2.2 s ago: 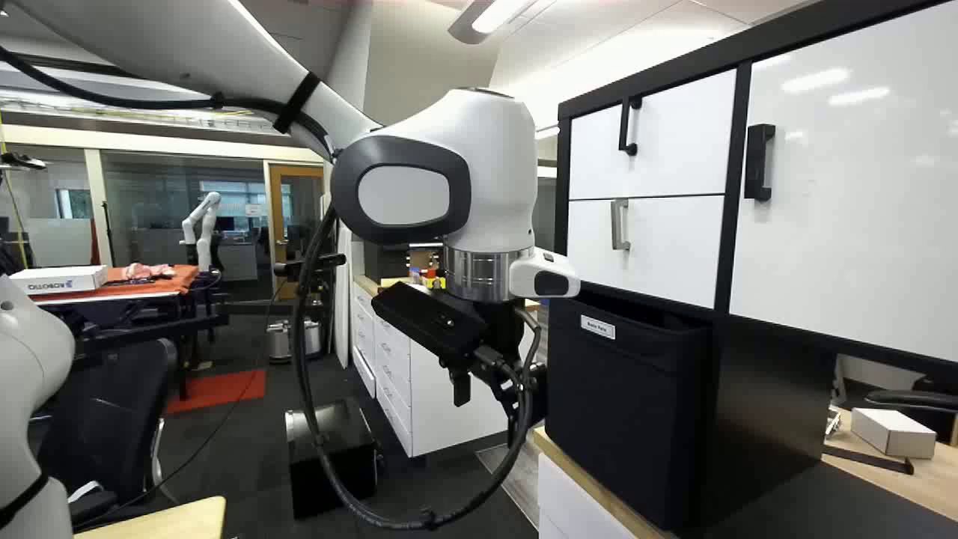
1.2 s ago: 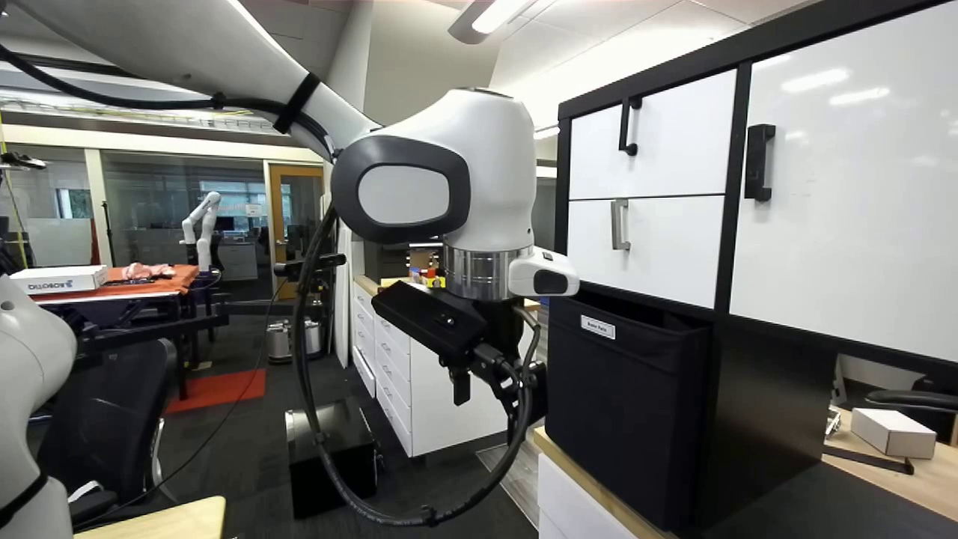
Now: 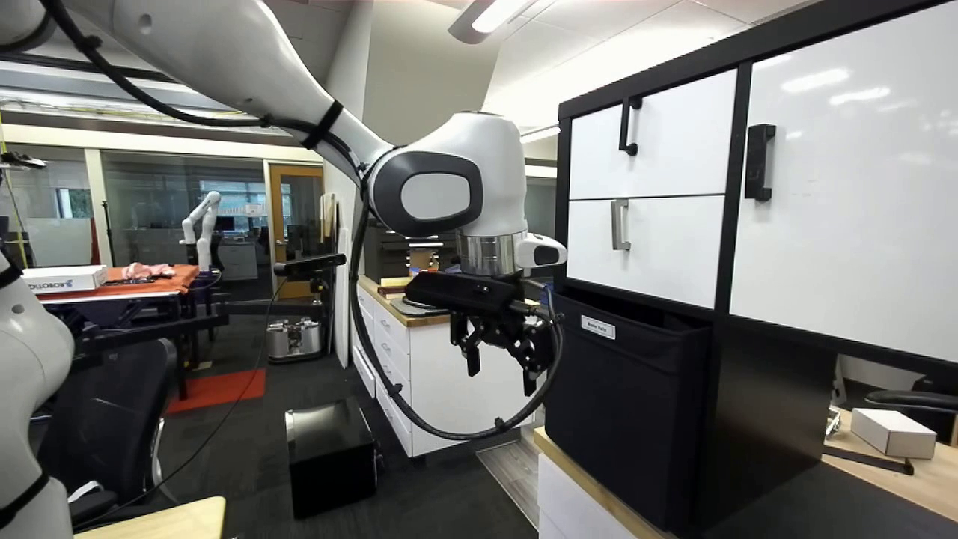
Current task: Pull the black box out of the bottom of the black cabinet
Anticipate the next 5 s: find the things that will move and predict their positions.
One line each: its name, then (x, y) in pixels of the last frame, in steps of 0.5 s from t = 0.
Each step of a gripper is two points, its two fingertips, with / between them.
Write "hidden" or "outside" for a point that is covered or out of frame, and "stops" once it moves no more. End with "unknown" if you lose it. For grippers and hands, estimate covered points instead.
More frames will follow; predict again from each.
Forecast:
gripper: (528, 393)/(477, 375) (571, 355)/(517, 350) (597, 325)/(544, 332) (614, 307)/(563, 327) (627, 313)/(581, 338) (638, 330)/(594, 355) (637, 343)/(612, 357) (629, 349)/(621, 354) (625, 351)/(617, 356) (615, 352)/(607, 357) (597, 358)/(590, 363)

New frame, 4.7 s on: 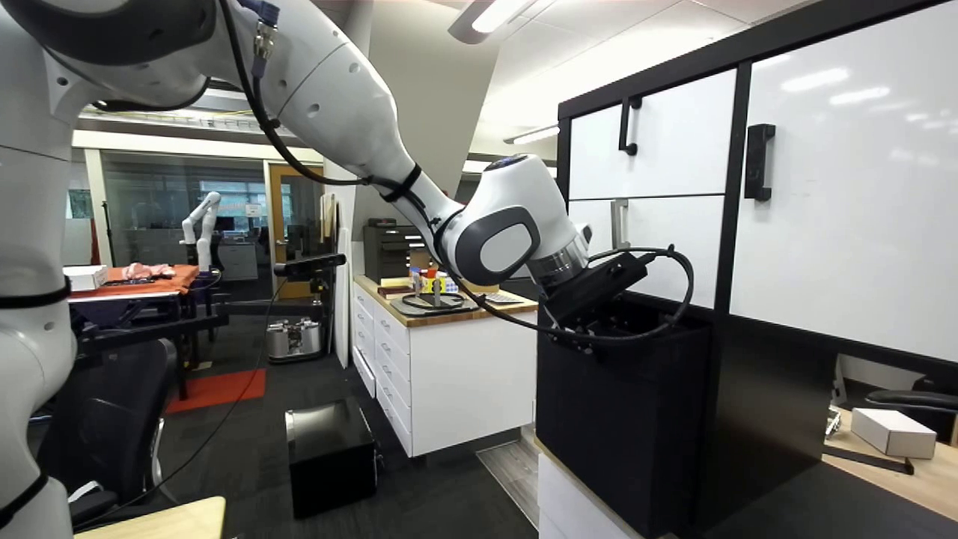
black fabric box: (623, 410) (616, 415) (612, 418) (610, 419) stops
gripper: (608, 354)/(600, 359) (590, 361)/(581, 366) (578, 366)/(570, 371) (573, 368)/(564, 373) (572, 368)/(563, 373) (566, 369)/(557, 374) (559, 372)/(550, 376) (555, 375)/(546, 379) (549, 378)/(539, 383) (554, 374)/(533, 384) (569, 349)/(524, 375)

